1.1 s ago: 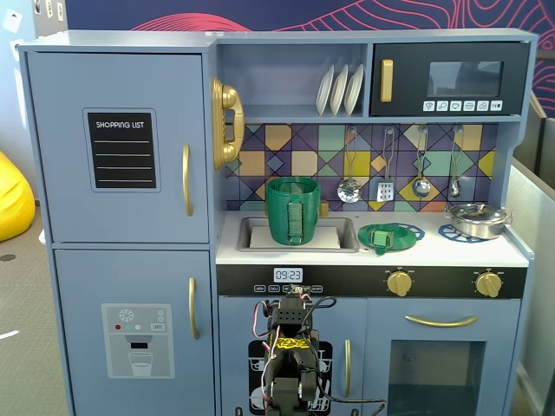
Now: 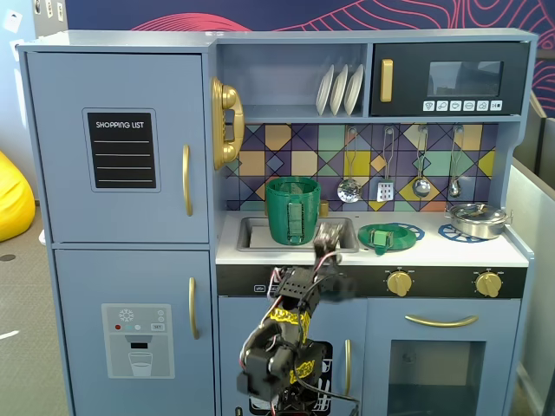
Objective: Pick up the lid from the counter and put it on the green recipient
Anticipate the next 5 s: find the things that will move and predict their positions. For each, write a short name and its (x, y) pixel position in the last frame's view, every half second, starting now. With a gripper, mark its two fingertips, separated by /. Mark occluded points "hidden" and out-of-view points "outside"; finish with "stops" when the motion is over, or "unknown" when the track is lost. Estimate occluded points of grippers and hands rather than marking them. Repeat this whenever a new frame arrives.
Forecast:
green plastic lid: (387, 237) (387, 237) (387, 237) (388, 237) (369, 202) (324, 173) (295, 171) (290, 183) stops
black robot gripper: (332, 277)/(343, 279) (366, 244)/(387, 246) (376, 237)/(395, 239) (379, 236)/(390, 237) (360, 200)/(372, 202) (319, 173)/(330, 174) (293, 171)/(305, 171) (289, 180)/(302, 180) (292, 179)/(311, 179) (297, 178)/(317, 178) (294, 222)/(311, 222)

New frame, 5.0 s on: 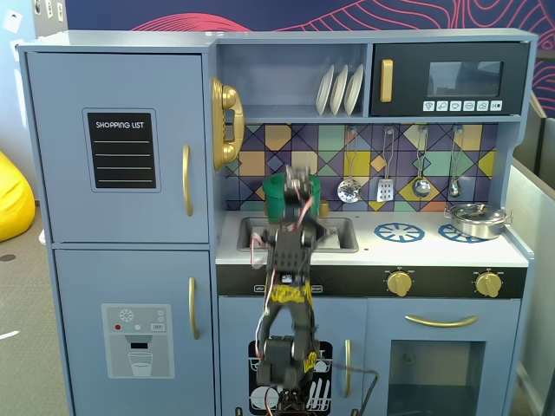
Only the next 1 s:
black robot gripper: (294, 222)/(311, 222) (295, 315)/(303, 315) (293, 326)/(300, 326)

